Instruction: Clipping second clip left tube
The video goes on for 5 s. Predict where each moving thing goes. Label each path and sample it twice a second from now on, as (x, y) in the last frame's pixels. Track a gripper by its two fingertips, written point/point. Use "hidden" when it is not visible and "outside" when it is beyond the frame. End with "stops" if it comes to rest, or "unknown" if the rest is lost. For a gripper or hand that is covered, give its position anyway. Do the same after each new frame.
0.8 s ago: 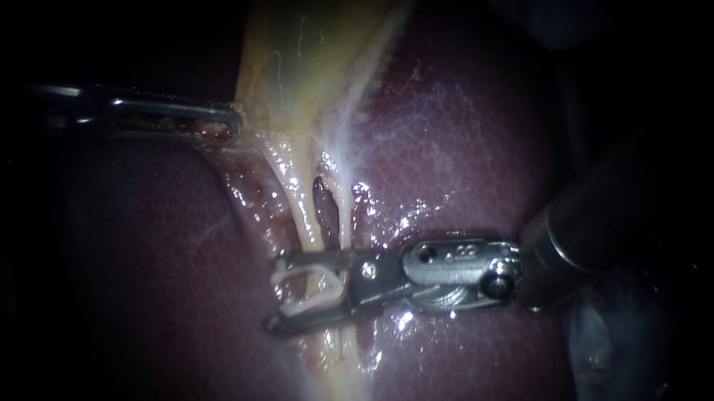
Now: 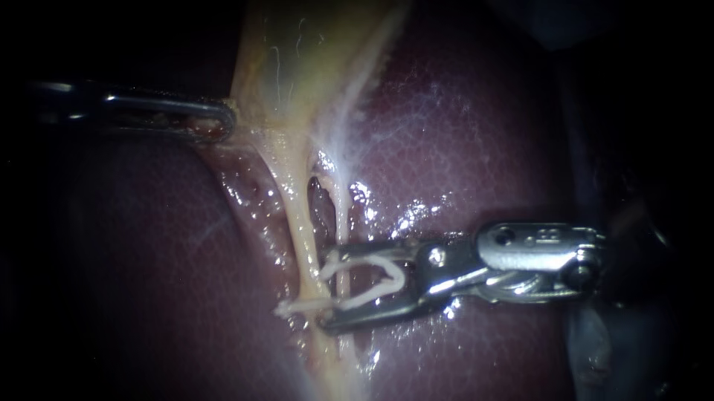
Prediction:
white surgical clip: (364, 280) (360, 273) (338, 275) (317, 279) (321, 278) (342, 275) (373, 273) (377, 273) (359, 270) (330, 270) (306, 277)
right gripper: (326, 255)/(321, 324) (323, 253)/(320, 309) (303, 256)/(299, 309) (282, 263)/(274, 314) (286, 262)/(278, 314) (306, 259)/(303, 314) (334, 259)/(335, 313) (336, 257)/(340, 314) (324, 254)/(325, 307) (296, 256)/(293, 304) (268, 260)/(268, 309)

